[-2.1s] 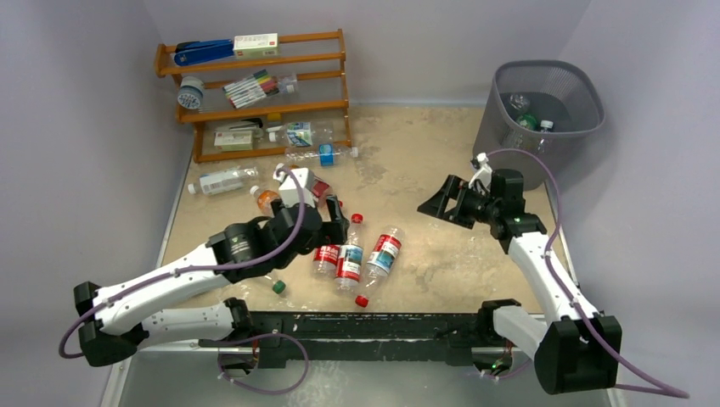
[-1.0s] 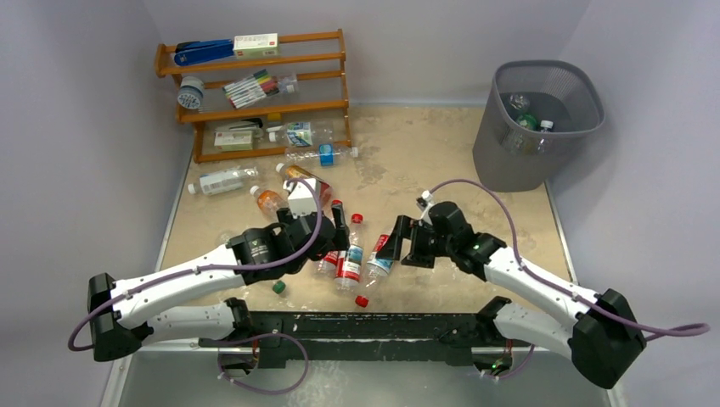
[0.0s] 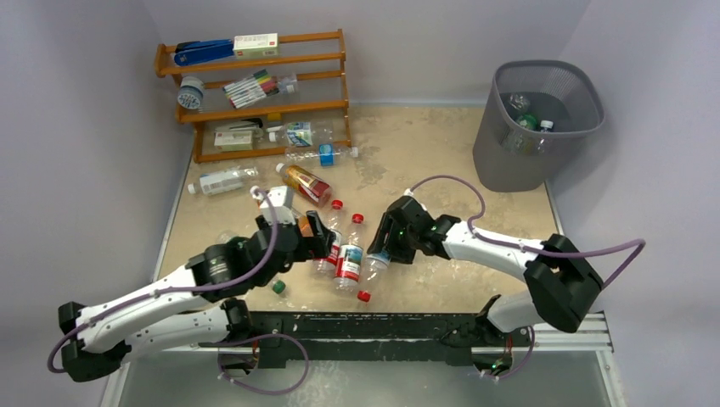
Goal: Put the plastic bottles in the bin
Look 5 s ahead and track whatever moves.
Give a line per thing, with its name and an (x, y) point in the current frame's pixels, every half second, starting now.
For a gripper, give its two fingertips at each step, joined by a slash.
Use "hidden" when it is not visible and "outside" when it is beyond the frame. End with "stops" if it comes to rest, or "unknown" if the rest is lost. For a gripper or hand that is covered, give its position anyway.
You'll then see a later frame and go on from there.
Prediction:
clear red-capped bottle with red and blue label: (379, 260) (412, 161) (516, 74) (551, 79) (542, 110) hidden (539, 117) stops
robot's left gripper: (300, 235)/(334, 234) (293, 238)/(328, 237) (305, 239)/(341, 244) (320, 237)/(356, 241) (322, 236)/(358, 239) (321, 231)/(358, 233) (306, 228)/(343, 227) (292, 235)/(329, 233) (290, 238)/(326, 235) (287, 240)/(323, 236) (284, 241)/(320, 237)
robot's right gripper: (370, 251)/(388, 258) (392, 159)/(411, 167) (513, 53)/(533, 66) (560, 63)/(579, 78) (553, 60)/(583, 80) (477, 84)/(510, 92) (412, 167)/(436, 170) (371, 225)/(392, 225) (347, 254)/(367, 254) (342, 259)/(364, 261) (340, 260)/(359, 262)

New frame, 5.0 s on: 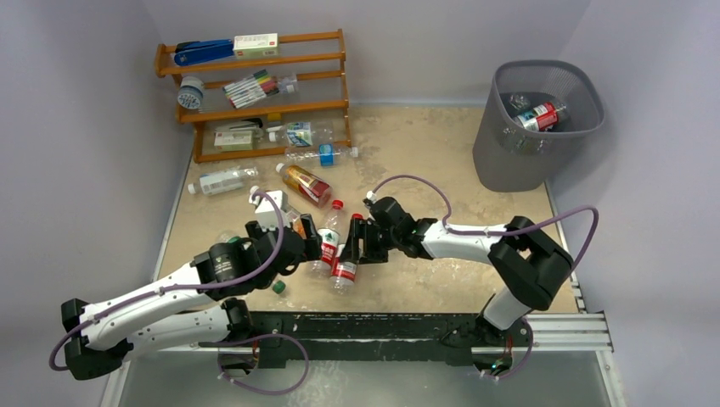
clear red-capped bottle with red and blue label: (349, 255) (350, 260) (357, 270) (361, 275) (359, 274) (370, 250) (436, 131) (500, 92) (556, 68) (528, 111) hidden
orange bottle with white cap: (283, 211) (282, 214) (269, 219) stops
robot's left gripper: (284, 241)/(321, 237) (285, 241)/(321, 237) (291, 240)/(327, 237) (294, 242)/(330, 238) (294, 244)/(330, 241) (296, 244)/(332, 241) (297, 245)/(333, 242) (298, 245)/(334, 243) (301, 245)/(336, 244) (303, 244)/(338, 244) (309, 242)/(345, 243)
robot's right gripper: (340, 260)/(358, 262) (346, 257)/(360, 258) (362, 224)/(376, 226) (348, 252)/(373, 250) (348, 275)/(370, 272) (360, 255)/(377, 254) (427, 133)/(446, 135) (513, 62)/(532, 70) (552, 57)/(572, 71) (542, 64)/(567, 80) (455, 100)/(482, 106)

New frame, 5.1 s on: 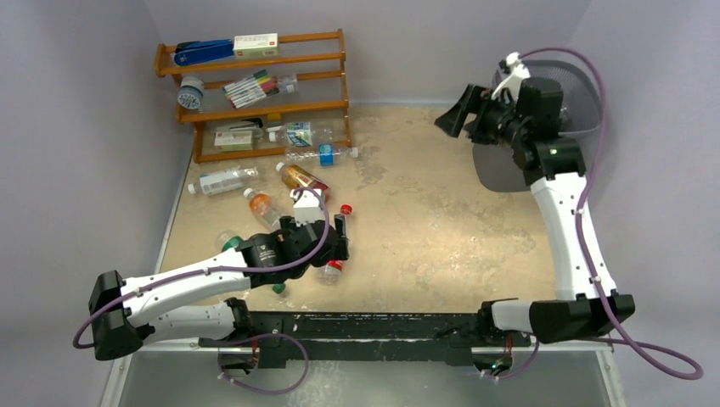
clear red-capped bottle with red and white label: (336, 245) (336, 245) (336, 245) (327, 242) (316, 239) (312, 237) (311, 236) (314, 237) (318, 238) (323, 236) (342, 225)
robot's left gripper: (310, 240)/(346, 241) (310, 238)/(346, 238) (307, 239)/(342, 238) (294, 242)/(329, 239) (286, 244)/(321, 241) (286, 245)/(321, 241) (286, 245)/(322, 242) (287, 246)/(322, 243) stops
robot's right gripper: (439, 120)/(465, 125) (394, 186)/(417, 189) (362, 223)/(383, 224) (326, 245)/(349, 245) (314, 254)/(338, 253) (308, 249)/(333, 249) (302, 247)/(327, 250) (308, 234)/(332, 239) (312, 224)/(334, 231) (318, 222)/(333, 226) (340, 202)/(355, 204)

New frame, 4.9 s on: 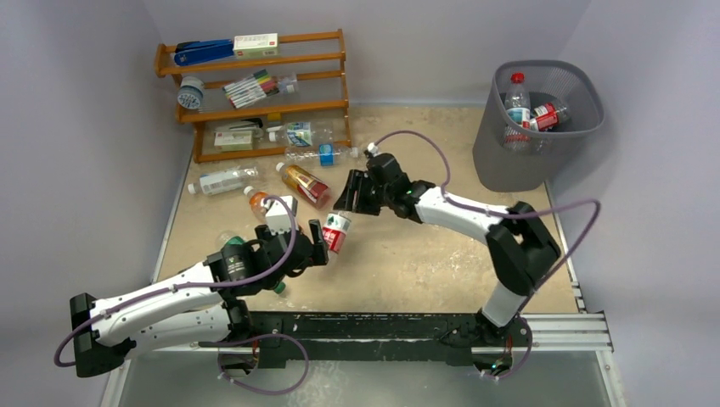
clear red-capped bottle with red and white label: (339, 226) (362, 217) (411, 175) (493, 102) (566, 73) (550, 103) (540, 119) stops
robot's left gripper: (291, 247)/(327, 244) (298, 247)/(333, 245) (303, 245)/(339, 244) (303, 245)/(338, 243) (299, 244)/(334, 242) (296, 244)/(332, 242) (299, 245)/(335, 244) (298, 244)/(334, 244) (290, 236)/(327, 232) (264, 235)/(298, 221) (265, 236)/(294, 217)
robot's right gripper: (337, 207)/(352, 209) (364, 202)/(380, 204) (408, 168)/(425, 173) (520, 51)/(540, 60) (597, 44)/(618, 58) (570, 63)/(594, 80) (564, 62)/(593, 80) (532, 74)/(564, 86) (409, 143)/(432, 145) (397, 172)/(419, 171) (397, 179)/(419, 178)

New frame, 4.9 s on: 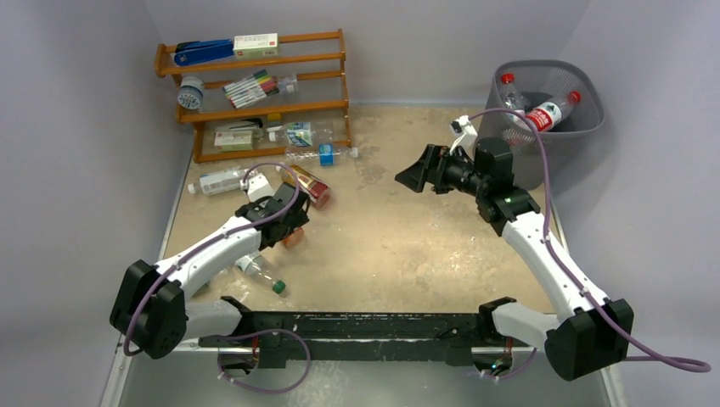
orange bottle with white cap: (274, 218) (274, 218) (272, 221) (272, 219) (299, 206) (350, 204) (377, 214) (384, 217) (385, 214) stops
robot's left gripper: (266, 236)/(295, 218) (271, 237)/(296, 219) (277, 238)/(293, 229) (273, 234)/(289, 224) (297, 225)/(312, 216) (350, 224)/(363, 222) (376, 237)/(385, 239) (377, 237)/(387, 239) (378, 233)/(389, 235) (374, 233)/(390, 235) (360, 230)/(381, 234)
robot's right gripper: (397, 176)/(419, 175) (397, 185)/(418, 185) (399, 201)/(420, 202) (398, 204)/(420, 204) (396, 202)/(417, 204) (391, 189)/(407, 193) (386, 177)/(395, 181) (386, 181)/(395, 184) (383, 187)/(394, 192) stops

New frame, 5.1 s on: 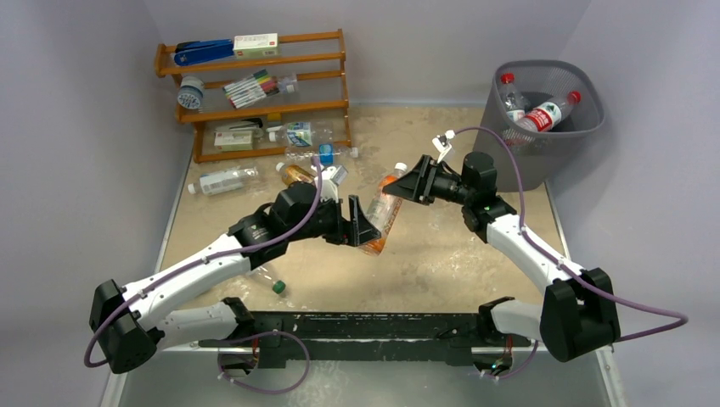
orange bottle with white cap: (384, 210) (400, 162) (460, 89) (528, 56) (556, 78) (543, 89) (536, 81) (530, 87) stops
robot's left gripper: (358, 229)/(379, 233) (349, 220)/(372, 224) (344, 220)/(367, 224) (336, 222)/(360, 226) (333, 224)/(357, 228) (331, 226)/(356, 229) (332, 226)/(357, 230) (319, 217)/(350, 216) (297, 203)/(328, 193) (301, 195)/(327, 178) (302, 197)/(327, 180)
robot's right gripper: (385, 188)/(392, 192) (394, 132)/(407, 134) (460, 52)/(481, 56) (554, 28)/(582, 38) (583, 48)/(609, 60) (554, 66)/(583, 81) (556, 60)/(587, 75) (532, 80)/(561, 92) (481, 115)/(506, 123) (472, 130)/(497, 136) (467, 144)/(492, 150)

